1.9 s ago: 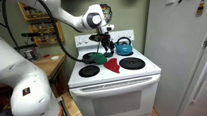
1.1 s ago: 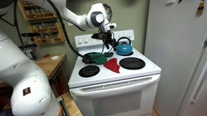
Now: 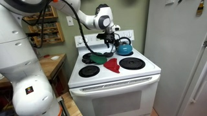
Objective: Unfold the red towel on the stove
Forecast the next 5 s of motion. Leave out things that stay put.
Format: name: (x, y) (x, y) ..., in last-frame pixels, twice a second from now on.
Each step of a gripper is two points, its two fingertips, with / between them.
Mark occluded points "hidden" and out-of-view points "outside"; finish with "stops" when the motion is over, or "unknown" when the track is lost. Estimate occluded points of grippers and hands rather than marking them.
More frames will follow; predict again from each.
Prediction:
gripper: (117, 50)/(109, 48) (113, 54)/(106, 51) (116, 55)/(109, 52) (118, 60)/(111, 56) (117, 62)/(110, 58) (115, 62)/(111, 59) (117, 63)/(110, 59) (115, 64)/(110, 60) (117, 64)/(110, 60) (115, 65)/(110, 61) (113, 65)/(111, 63)

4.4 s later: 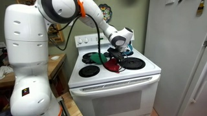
red towel: (113, 65) (112, 65) (112, 65) (112, 64) (117, 59) (120, 55) (115, 53) (108, 52) (105, 53) (106, 56) (112, 60)
gripper: (116, 65)/(110, 61) (114, 65)/(111, 62) (112, 64)/(112, 64) (114, 59)/(114, 59) (119, 52)/(119, 52) (123, 46)/(123, 46) (115, 43)/(115, 43) (108, 42)/(107, 42) (104, 41)/(104, 41) (104, 45)/(104, 45) (119, 51)/(118, 51)

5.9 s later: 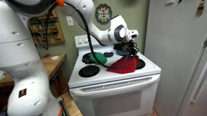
red towel: (125, 65) (125, 67) (125, 67) (125, 67) (125, 67) (125, 67) (125, 67) (119, 65) (111, 62) (103, 60) (102, 59)
gripper: (136, 57)/(135, 57) (134, 53)/(130, 52) (126, 56)/(120, 53) (112, 64)/(107, 59) (110, 70)/(106, 65) (109, 73)/(105, 68) (109, 73)/(106, 69) (108, 69)/(108, 69) (104, 58)/(103, 58) (98, 47)/(98, 46) (98, 43)/(98, 43)

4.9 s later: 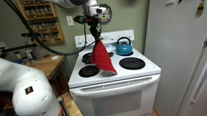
red towel: (102, 59) (103, 58) (99, 54) (103, 57) (108, 61) (105, 60) (102, 59) (96, 57) (86, 56) (96, 62) (104, 68)
gripper: (98, 43)/(98, 43) (98, 43)/(98, 43) (96, 40)/(95, 40) (101, 46)/(101, 46) (104, 50)/(103, 49) (88, 42)/(88, 41) (85, 36)/(84, 35) (88, 42)/(88, 41) (80, 38)/(80, 37) (86, 44)/(86, 43) (97, 55)/(97, 54)

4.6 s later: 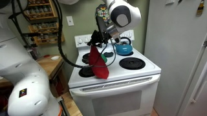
red towel: (98, 64) (105, 70) (114, 73) (126, 71) (131, 70) stops
gripper: (88, 45)/(88, 45) (100, 56)/(100, 55) (115, 60)/(115, 60) (129, 58)/(128, 57) (132, 56)/(132, 55) (130, 52)/(129, 52) (132, 52)/(127, 51) (131, 51)/(124, 48) (128, 54)/(121, 50) (125, 60)/(118, 56) (125, 60)/(117, 57)

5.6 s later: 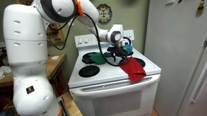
red towel: (133, 69) (133, 69) (132, 69) (122, 66) (117, 67) stops
gripper: (124, 63)/(115, 61) (123, 64)/(117, 63) (120, 64)/(119, 64) (111, 60)/(111, 60) (108, 61)/(106, 60) (112, 58)/(105, 56) (114, 67)/(107, 63) (116, 72)/(111, 69) (120, 73)/(115, 70) (121, 72)/(118, 70) (120, 73)/(117, 70)

